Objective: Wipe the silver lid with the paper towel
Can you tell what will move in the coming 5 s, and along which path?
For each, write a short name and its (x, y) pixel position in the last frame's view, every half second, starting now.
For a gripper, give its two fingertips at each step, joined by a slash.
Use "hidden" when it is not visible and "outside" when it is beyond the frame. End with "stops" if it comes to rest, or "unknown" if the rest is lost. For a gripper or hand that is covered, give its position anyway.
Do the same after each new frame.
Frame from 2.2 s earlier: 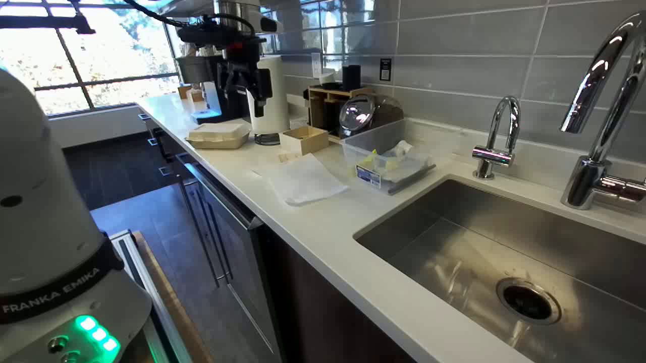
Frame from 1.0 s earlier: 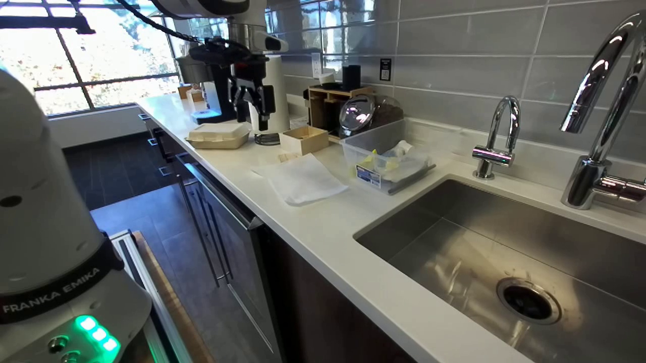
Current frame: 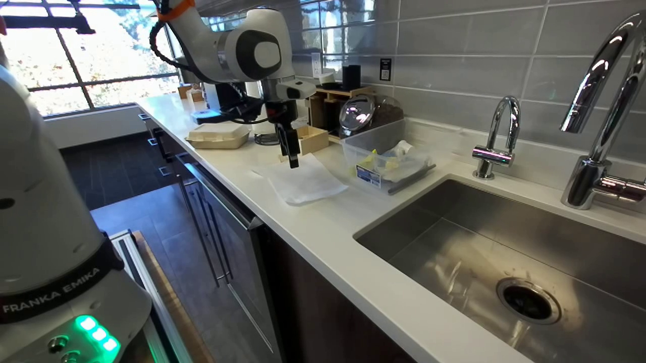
white paper towel: (302, 179) (302, 179) (302, 179) (303, 179) (303, 176) (303, 161) (307, 139) (323, 119) (346, 105) (360, 100) (363, 102)
gripper: (295, 167)/(287, 156) (302, 172)/(292, 161) (302, 183)/(291, 172) (305, 184)/(296, 177) (303, 178)/(302, 177) (304, 165)/(303, 165) (309, 119)/(309, 119) (313, 118)/(312, 118) (345, 95)/(344, 95) (351, 99)/(351, 99) (359, 101)/(359, 101)

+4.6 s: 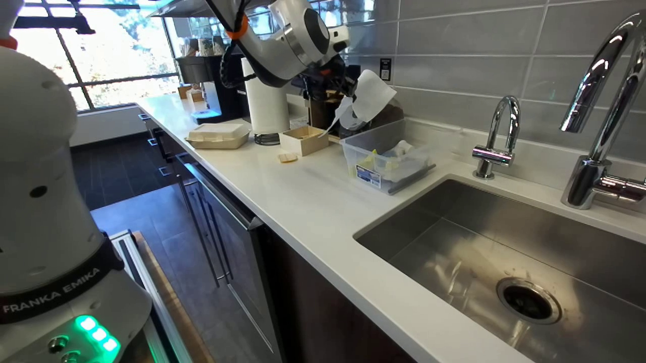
white paper towel: (361, 100) (364, 102) (366, 103) (366, 105) (358, 110) (349, 114) (347, 114) stops
gripper: (353, 100)/(353, 99) (359, 102)/(359, 102) (360, 105)/(359, 105) (357, 111)/(356, 111) (349, 119)/(349, 118) (338, 122)/(338, 122) (338, 118)/(338, 118) (343, 109)/(343, 108) (344, 107)/(344, 107) (348, 105)/(348, 105) (345, 110)/(345, 110)

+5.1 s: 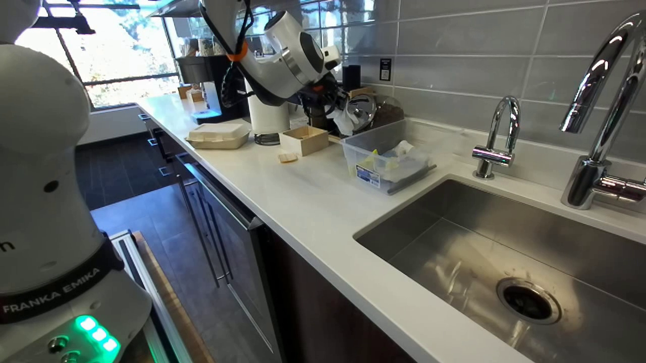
white paper towel: (344, 117) (347, 120) (352, 126) (361, 124) (359, 115) (351, 114) (343, 115) (334, 122) (328, 140) (320, 158) (314, 168)
gripper: (344, 111)/(343, 111) (343, 115)/(343, 115) (350, 125)/(350, 125) (364, 123)/(364, 123) (361, 123)/(361, 122) (350, 128)/(350, 128) (343, 124)/(343, 124) (328, 131)/(328, 130) (322, 139)/(321, 139) (311, 154)/(310, 154) (307, 162)/(303, 160)

